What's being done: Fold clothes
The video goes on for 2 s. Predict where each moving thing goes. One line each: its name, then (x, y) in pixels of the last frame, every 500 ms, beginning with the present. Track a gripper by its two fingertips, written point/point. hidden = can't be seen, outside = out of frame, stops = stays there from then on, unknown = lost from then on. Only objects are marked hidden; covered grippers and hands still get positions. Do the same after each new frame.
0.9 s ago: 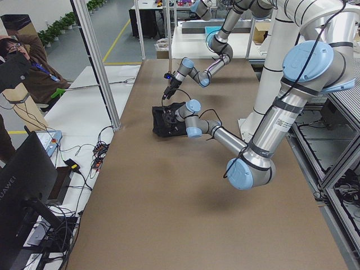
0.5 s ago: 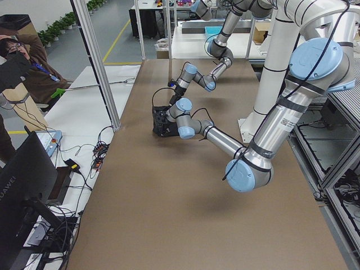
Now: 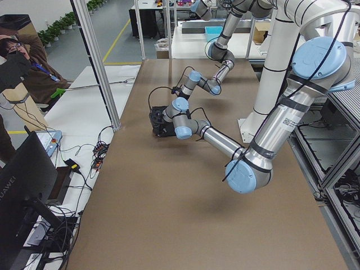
left gripper: (158, 136)/(163, 134) (154, 137)/(159, 136) (149, 138)/(155, 138) (141, 142)/(147, 142) (115, 162)/(118, 160)
right gripper: (176, 107)/(179, 108) (165, 101)/(168, 101) (153, 94)/(156, 95) (145, 86)/(147, 86) (151, 69)/(153, 69)

